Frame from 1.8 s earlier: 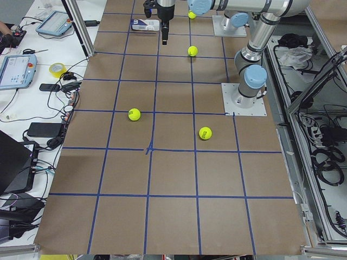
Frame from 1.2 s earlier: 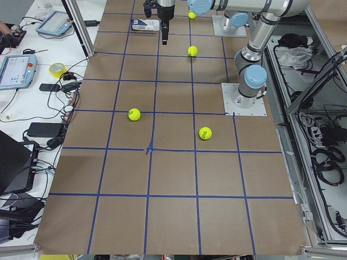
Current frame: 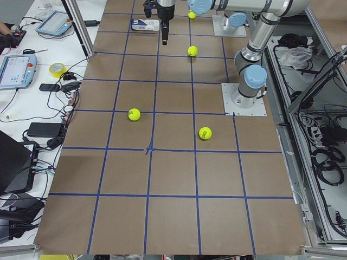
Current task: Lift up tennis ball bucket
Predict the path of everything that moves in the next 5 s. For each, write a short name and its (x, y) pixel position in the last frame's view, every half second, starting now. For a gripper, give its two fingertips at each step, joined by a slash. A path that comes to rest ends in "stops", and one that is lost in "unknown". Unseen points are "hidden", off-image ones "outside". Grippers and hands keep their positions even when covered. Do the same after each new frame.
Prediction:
white and blue tennis ball can: (145, 25) (145, 25) (145, 25) (145, 25) (145, 25) (145, 25) (145, 24) (144, 24) (143, 22) (143, 27) (144, 35)
robot's right gripper: outside (152, 4)/outside (145, 18)/(146, 11) (144, 26)/(146, 19) (145, 30)/(146, 23) (146, 32)/(147, 25) (147, 32)/(148, 26) (146, 31)/(147, 27) (144, 27)/(144, 23) (143, 35)/(142, 30) (146, 43)/(145, 38)

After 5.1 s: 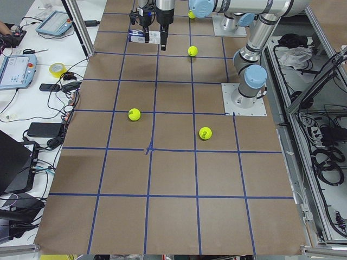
white and blue tennis ball can: (145, 37) (146, 44) (147, 50) (148, 55) (150, 58) (151, 61) (151, 65) stops
robot's left gripper: (164, 51)/(164, 40) (163, 56)/(162, 45) (163, 57)/(162, 45) (163, 59)/(162, 47) (163, 59)/(162, 47) (164, 59)/(163, 47) (164, 59)/(163, 47) (164, 59)/(163, 47) (165, 59)/(164, 47) (164, 59)/(164, 46) (158, 63)/(158, 49)
robot's right gripper: (147, 45)/(146, 39) (150, 49)/(146, 43) (153, 56)/(146, 51) (155, 60)/(146, 56) (155, 60)/(146, 58) (157, 64)/(147, 62) (158, 65)/(147, 63) (159, 65)/(146, 63) (160, 55)/(147, 53) (159, 29)/(146, 26) (161, 2)/outside

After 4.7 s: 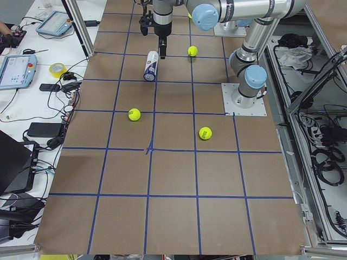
white and blue tennis ball can: (151, 66) (151, 66) (151, 66) (151, 66) (151, 66) (151, 66) (151, 66) (151, 65) (149, 64) (143, 62) (138, 60)
robot's left gripper: (163, 59)/(162, 46) (156, 65)/(156, 51) (151, 68)/(151, 53) (150, 75)/(151, 60) (150, 78)/(151, 64) (150, 78)/(151, 64) (150, 77)/(152, 63) (151, 75)/(152, 65) (150, 71)/(150, 68) (143, 64)/(143, 62) (137, 54)/(137, 54)
robot's right gripper: (159, 18)/(147, 14) outside outside outside outside stops

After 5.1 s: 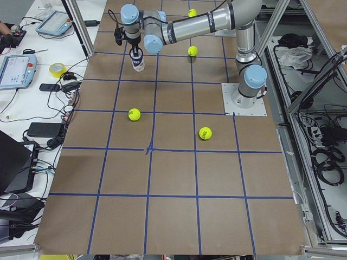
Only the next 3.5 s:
robot's left gripper: (137, 52)/(137, 52) (136, 48)/(136, 48) (137, 50)/(137, 50) (139, 50)/(139, 50) (138, 48)/(141, 40) (139, 38)/(143, 28) (145, 41)/(148, 30) (156, 49)/(159, 37)

